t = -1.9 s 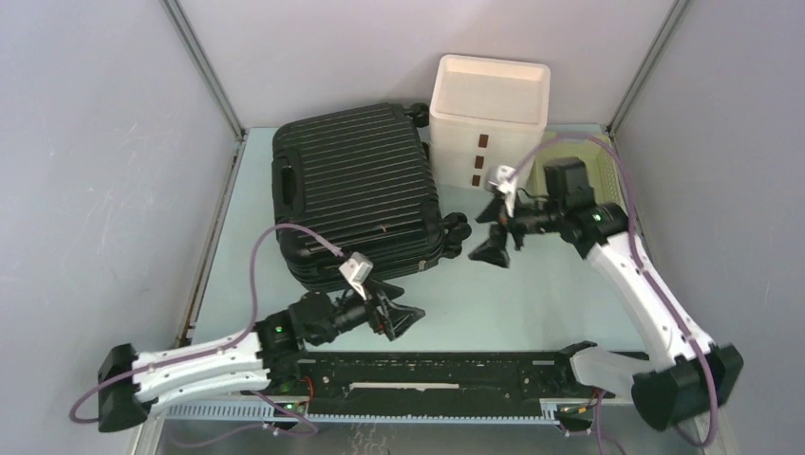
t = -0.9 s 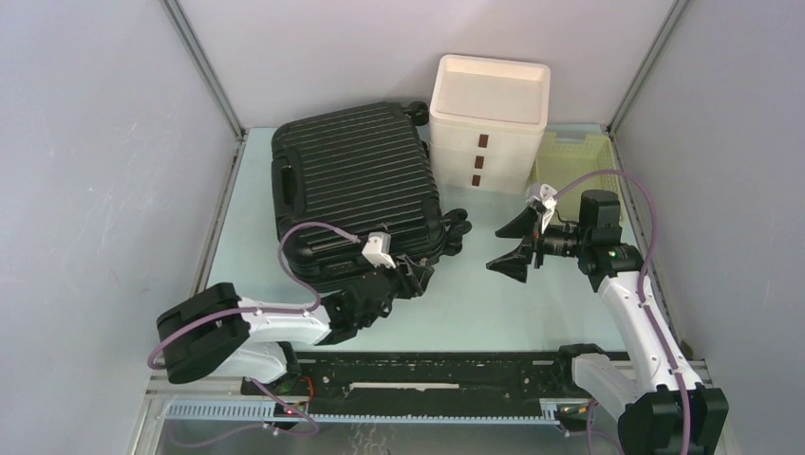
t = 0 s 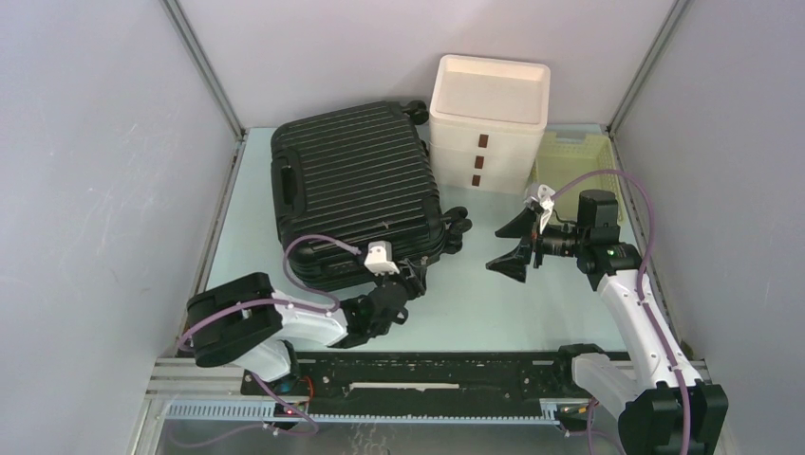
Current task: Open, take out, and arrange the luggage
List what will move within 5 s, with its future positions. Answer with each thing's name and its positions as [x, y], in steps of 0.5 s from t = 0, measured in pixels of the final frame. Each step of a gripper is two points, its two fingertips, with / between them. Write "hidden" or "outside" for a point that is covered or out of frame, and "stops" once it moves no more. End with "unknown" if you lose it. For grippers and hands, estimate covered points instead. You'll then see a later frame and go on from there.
robot's left gripper: [406, 267]/[424, 264] [411, 268]/[436, 268] [399, 277]/[428, 276] [407, 270]/[427, 266] [413, 261]/[430, 258] [421, 259]/[424, 259] [420, 261]/[424, 260] [410, 265]/[414, 264] [395, 270]/[398, 270] [383, 275]/[385, 274] [375, 277]/[377, 276]
robot's right gripper: [487, 263]/[495, 234] [487, 267]/[494, 236] [486, 275]/[491, 242] [487, 274]/[492, 241] [487, 274]/[492, 241] [487, 274]/[492, 241] [487, 274]/[492, 241] [487, 274]/[492, 241] [487, 275]/[493, 241] [487, 270]/[488, 232] [449, 231]/[445, 196]

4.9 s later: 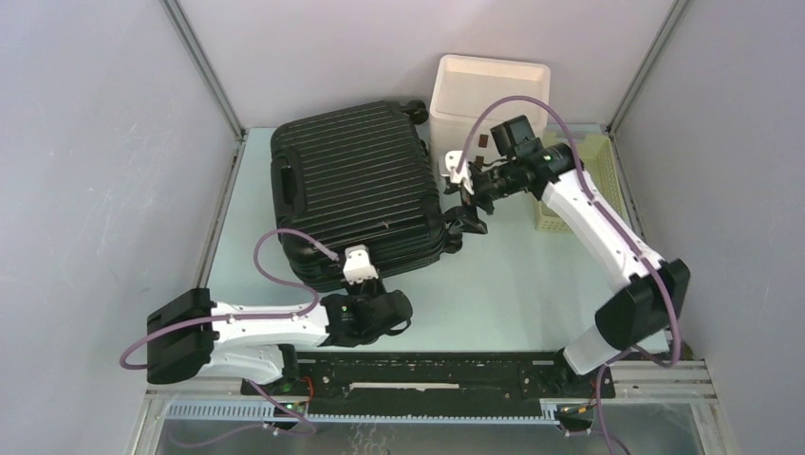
light green perforated basket: [577, 181] [577, 181] [577, 181] [577, 181] [577, 181] [577, 181] [577, 181] [577, 181] [578, 181] [581, 184] [593, 209]
robot's left gripper: [375, 277]/[378, 276] [375, 277]/[377, 277] [372, 279]/[374, 279] [370, 282]/[372, 281] [368, 287]/[370, 286] [364, 287]/[367, 287] [351, 290]/[367, 291] [351, 266]/[385, 281] [325, 224]/[362, 241] [326, 231]/[362, 249] [324, 230]/[359, 249]
robot's right gripper: [450, 231]/[445, 195] [444, 238]/[442, 213] [443, 236]/[441, 218] [451, 230]/[451, 215] [452, 236]/[452, 220] [460, 236]/[460, 221] [477, 255]/[478, 234] [523, 220]/[541, 198] [528, 202]/[554, 193] [542, 203]/[545, 203] [575, 236]/[575, 236]

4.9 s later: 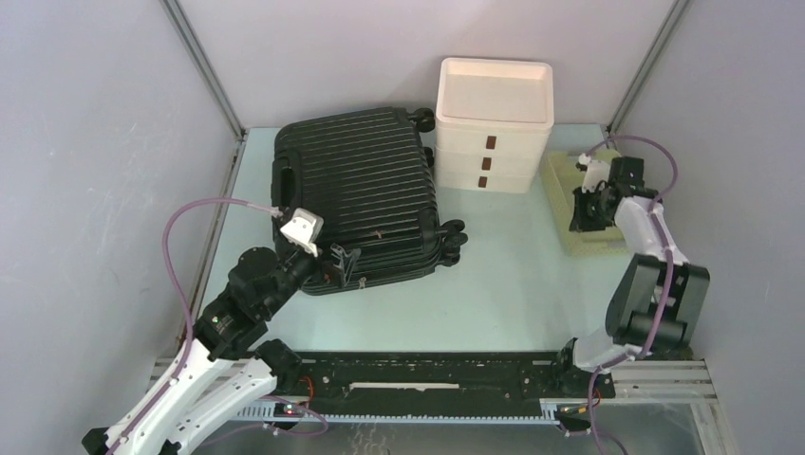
white drawer unit: [493, 126] [493, 126] [493, 126] [493, 126] [493, 126] [534, 129] [583, 133] [593, 132] stops
light green perforated basket: [591, 201] [610, 245] [617, 257] [616, 258] [616, 258] [619, 259] stops
robot's left gripper: [324, 230]/[359, 249] [324, 230]/[359, 249] [324, 230]/[359, 249] [321, 228]/[356, 247] [319, 225]/[355, 243] [317, 225]/[353, 242] [318, 225]/[354, 243] [314, 224]/[351, 240] [259, 219]/[297, 210] [264, 221]/[287, 206] [289, 204]/[300, 198]
robot's right gripper: [572, 228]/[573, 228] [585, 293]/[589, 293] [559, 247]/[582, 220] [504, 151]/[517, 121] [501, 130]/[505, 122] [527, 138]/[528, 135] [582, 136]/[585, 134] [532, 155]/[560, 128] [458, 250]/[458, 217] [435, 259]/[434, 231] [444, 252]/[443, 235]

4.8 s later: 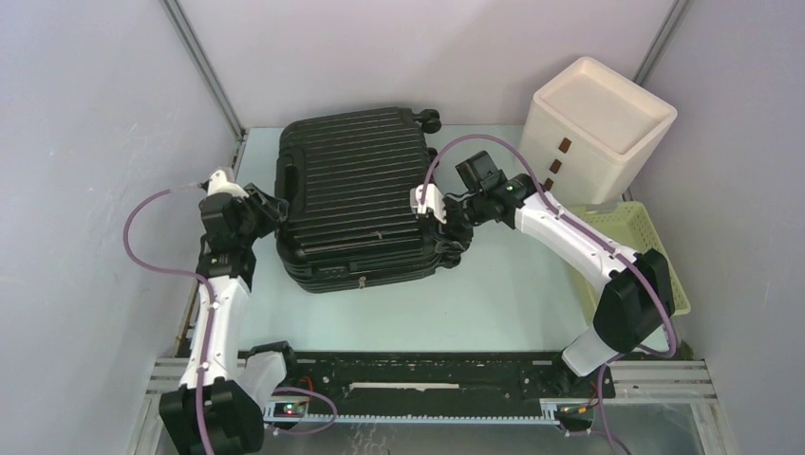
black ribbed suitcase: [362, 199] [401, 195] [418, 194] [425, 194] stops
robot's left gripper: [277, 211]/[288, 204] [325, 187]/[337, 183] [330, 183]/[359, 178] [340, 231]/[365, 240] [382, 276]/[403, 287] [388, 270]/[404, 274] [394, 266]/[407, 268] [400, 267]/[408, 269] [401, 270]/[410, 272] [396, 272]/[407, 274] [397, 267]/[410, 268]
robot's right gripper: [437, 250]/[436, 232] [469, 260]/[470, 243] [491, 277]/[497, 247] [502, 271]/[509, 232] [492, 279]/[490, 244] stops

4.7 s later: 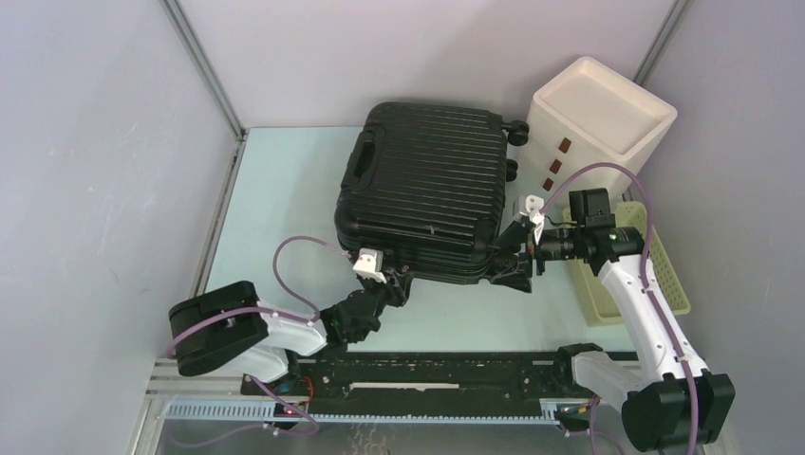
robot's left gripper: [400, 268]/[412, 271] [397, 268]/[406, 269] [399, 267]/[403, 268] [394, 268]/[397, 268] [383, 267]/[386, 268] [373, 266]/[376, 266] [367, 267]/[369, 267] [366, 267]/[369, 267] [367, 268]/[370, 268] [372, 273]/[374, 273] [374, 277]/[379, 277]
robot's right gripper: [490, 279]/[492, 244] [490, 279]/[492, 244] [489, 279]/[492, 244] [489, 279]/[492, 244] [489, 279]/[491, 244] [489, 279]/[492, 245] [491, 276]/[497, 242] [470, 284]/[474, 254] [474, 272]/[477, 256] [487, 270]/[490, 254] [491, 270]/[494, 255]

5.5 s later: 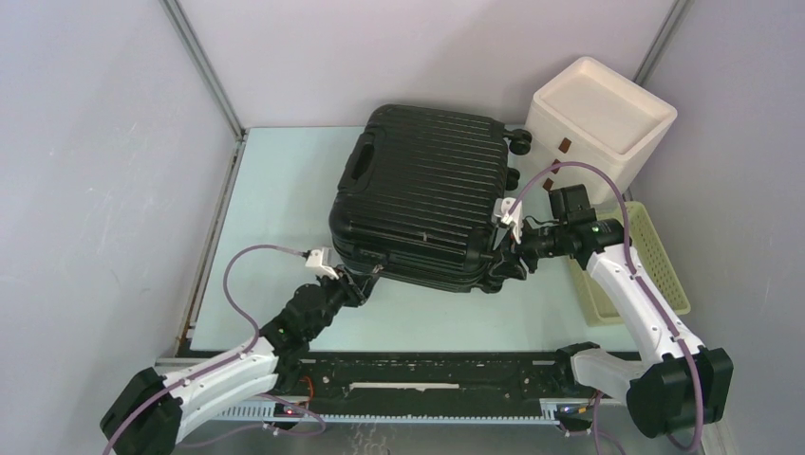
robot's left gripper: [368, 274]/[376, 273] [366, 274]/[378, 273] [370, 270]/[386, 273] [378, 282]/[389, 284] [379, 273]/[390, 276] [379, 273]/[388, 275] [379, 272]/[388, 275] [383, 271]/[387, 273] [383, 272]/[385, 273] [371, 271]/[373, 271] [370, 277]/[371, 277]
robot's right gripper: [492, 270]/[496, 254] [496, 270]/[500, 255] [496, 270]/[500, 255] [496, 270]/[499, 255] [496, 270]/[499, 255] [495, 270]/[499, 255] [495, 270]/[499, 255] [495, 271]/[499, 256] [495, 271]/[499, 256] [502, 267]/[506, 253] [524, 262]/[532, 247]

